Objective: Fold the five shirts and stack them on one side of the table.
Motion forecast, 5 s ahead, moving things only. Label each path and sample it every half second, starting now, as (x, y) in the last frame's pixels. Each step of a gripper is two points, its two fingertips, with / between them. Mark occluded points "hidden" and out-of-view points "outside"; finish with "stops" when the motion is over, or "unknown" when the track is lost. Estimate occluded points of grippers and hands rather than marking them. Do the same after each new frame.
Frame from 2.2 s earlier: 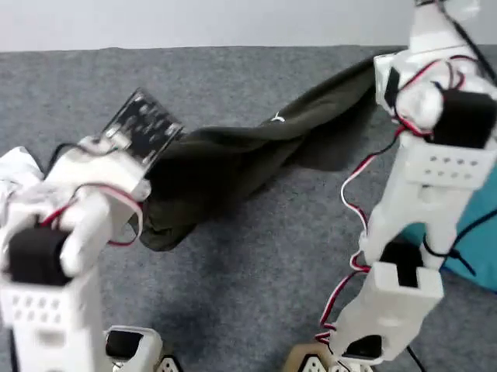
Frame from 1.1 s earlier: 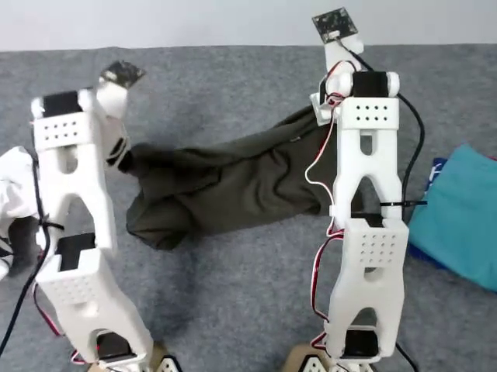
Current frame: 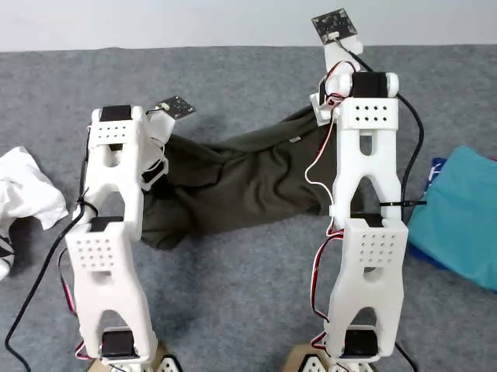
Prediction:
dark green printed T-shirt: (248, 178) (242, 170) (227, 139) (214, 153) (201, 166) (206, 207) (223, 213) (226, 189) (228, 161) (229, 132) (229, 142)
left gripper: (154, 170)/(153, 160) (139, 135)/(139, 128) (102, 80)/(104, 72) (56, 98)/(57, 89) (9, 116)/(9, 105) (56, 122)/(56, 113) (114, 123)/(116, 116) (126, 91)/(128, 84) (130, 50)/(133, 44) (135, 9)/(137, 3) (132, 38)/(134, 32)
right gripper: (335, 124)/(342, 122) (346, 116)/(353, 114) (360, 71)/(368, 69) (382, 92)/(391, 89) (404, 112)/(413, 109) (372, 150)/(380, 148) (347, 148)/(354, 145) (348, 121)/(355, 119) (353, 92)/(359, 90) (357, 62)/(363, 60) (353, 83)/(359, 82)

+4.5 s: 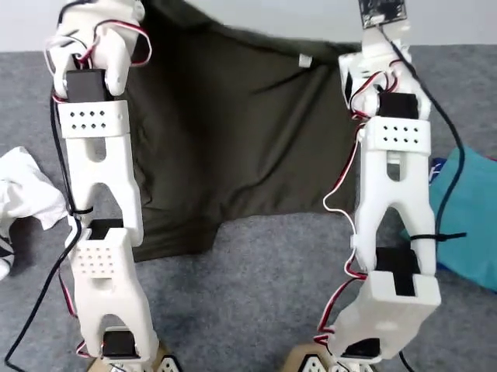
dark green printed T-shirt: (229, 132) (229, 142) (229, 153) (231, 164) (233, 175) (232, 183) (232, 186) (233, 188) (233, 188) (234, 185) (237, 182)
left gripper: (135, 9)/(137, 3) (132, 38)/(134, 32) (128, 66)/(131, 60) (130, 95)/(133, 89) (135, 133)/(138, 126) (137, 195)/(138, 189) (138, 211)/(136, 203) (139, 226)/(133, 217) (146, 220)/(138, 209) (157, 198)/(148, 184) (161, 185)/(152, 170)
right gripper: (357, 62)/(363, 60) (353, 83)/(359, 82) (348, 105)/(354, 103) (347, 125)/(353, 124) (349, 148)/(356, 147) (356, 178)/(363, 176) (360, 182)/(368, 179) (364, 186)/(374, 182) (355, 179)/(366, 174) (338, 166)/(349, 159) (345, 152)/(355, 146)

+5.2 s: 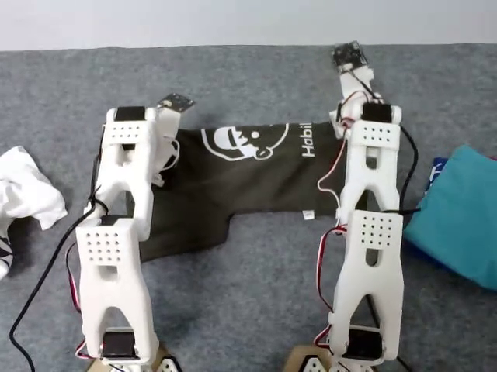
dark green printed T-shirt: (238, 181) (238, 181) (238, 181) (238, 181) (238, 181) (239, 180) (240, 179) (245, 174) (251, 170) stops
left gripper: (162, 183)/(152, 167) (153, 165)/(144, 151) (143, 179)/(134, 165) (52, 212)/(39, 201) (24, 232)/(11, 224) (18, 249)/(6, 241) (12, 262)/(2, 256) (12, 262)/(2, 256) (12, 262)/(2, 256) (12, 262)/(2, 256) (11, 256)/(1, 248)
right gripper: (351, 147)/(361, 141) (332, 142)/(342, 136) (319, 139)/(329, 132) (229, 176)/(236, 164) (189, 207)/(195, 194) (167, 233)/(172, 222) (151, 247)/(155, 238) (159, 213)/(163, 206) (167, 179)/(170, 174) (177, 161)/(180, 156) (200, 154)/(206, 145)

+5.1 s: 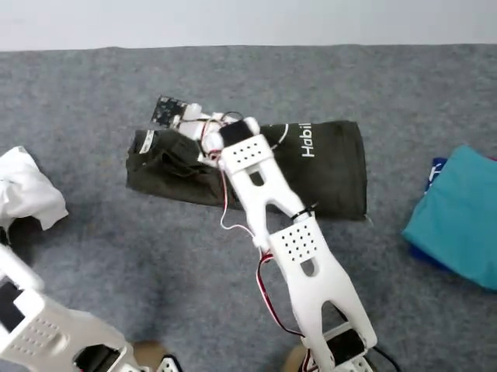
left gripper: (11, 254)/(1, 246) (13, 251)/(2, 244) (14, 249)/(3, 241) (24, 241)/(13, 233) (68, 217)/(57, 206) (111, 192)/(101, 178) (150, 174)/(140, 158) (167, 181)/(158, 166) (168, 200)/(159, 186) (161, 181)/(152, 166) (83, 175)/(72, 163)
right gripper: (206, 153)/(212, 143) (202, 151)/(209, 141) (199, 150)/(206, 140) (201, 147)/(209, 138) (226, 141)/(234, 133) (252, 134)/(259, 127) (284, 127)/(292, 121) (347, 118)/(355, 114) (361, 115)/(369, 112) (342, 116)/(350, 112) (272, 135)/(280, 129)

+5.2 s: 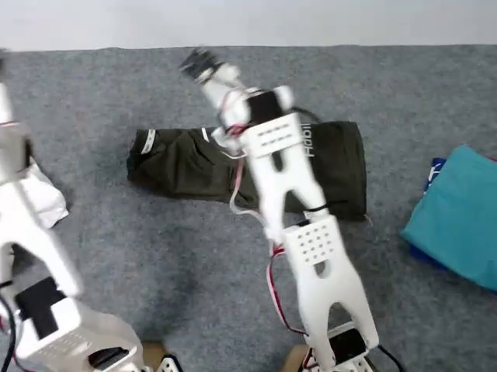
left gripper: (33, 180)/(20, 169) (9, 254)/(0, 245) (9, 254)/(0, 245) (9, 254)/(0, 245) (9, 254)/(0, 245) (9, 252)/(0, 243) (13, 232)/(2, 222) (17, 206)/(5, 197) stops
right gripper: (231, 147)/(239, 140) (172, 170)/(179, 161) (167, 181)/(172, 174) (160, 186)/(166, 177) (172, 176)/(178, 168) (206, 180)/(213, 173) (242, 165)/(250, 158) (277, 143)/(286, 137) (314, 158)/(328, 153) (344, 173)/(360, 170) (344, 183)/(352, 182)

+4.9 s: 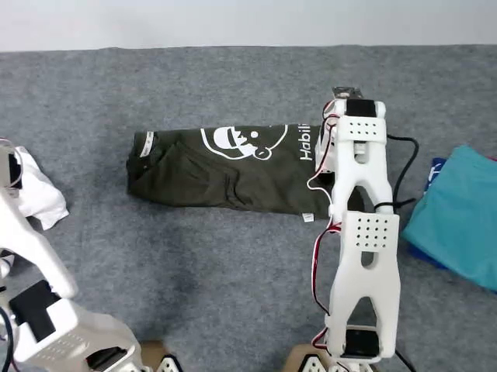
dark green printed T-shirt: (250, 169) (252, 166) (218, 166) (194, 165) (187, 164) (185, 164) (185, 166) (184, 169) stops
left gripper: (19, 208)/(6, 198) (19, 208)/(6, 198) (19, 208)/(7, 199) (20, 209)/(8, 200) (20, 209)/(8, 200) (18, 213)/(6, 204) (14, 219)/(2, 209) outside outside outside outside
right gripper: (342, 187)/(349, 186) (354, 167)/(360, 167) (257, 157)/(262, 155) (173, 163)/(177, 159) (154, 168)/(160, 161) (185, 166)/(194, 155) (209, 170)/(219, 161) (197, 173)/(205, 165) (187, 177)/(194, 169) (181, 181)/(188, 173) (172, 184)/(179, 176)

